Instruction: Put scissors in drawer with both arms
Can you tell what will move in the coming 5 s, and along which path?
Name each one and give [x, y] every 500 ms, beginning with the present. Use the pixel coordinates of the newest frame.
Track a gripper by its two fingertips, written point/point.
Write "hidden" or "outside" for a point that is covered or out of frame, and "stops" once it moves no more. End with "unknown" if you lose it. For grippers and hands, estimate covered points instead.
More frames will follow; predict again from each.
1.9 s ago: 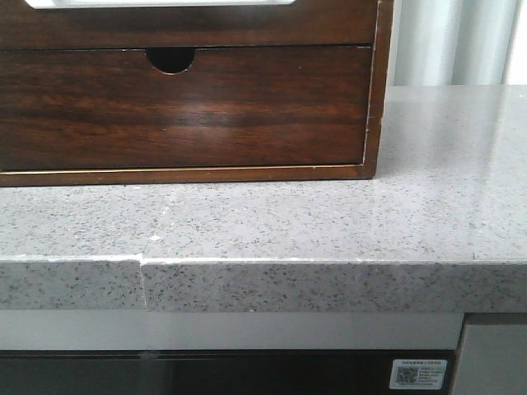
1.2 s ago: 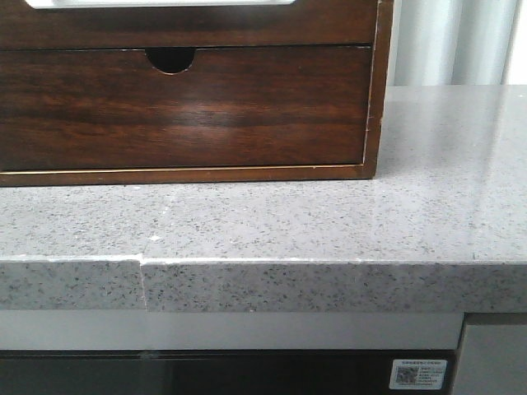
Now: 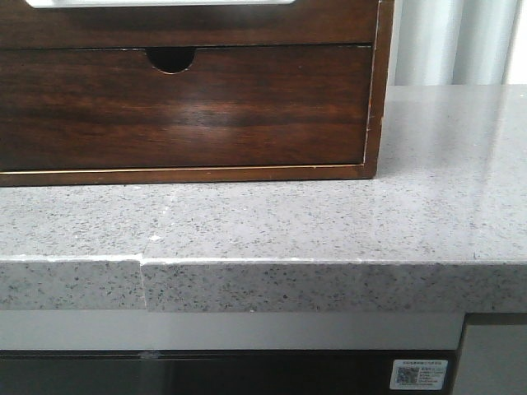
dark wooden drawer with white handle: [183, 22] [183, 22] [183, 22] [183, 22] [183, 22] [183, 22] [183, 22] [183, 22] [184, 21] [197, 29] [210, 37]
left gripper: outside outside outside outside outside outside [61, 35]/[45, 0] [80, 15]/[66, 0] [84, 4]/[76, 0] outside outside

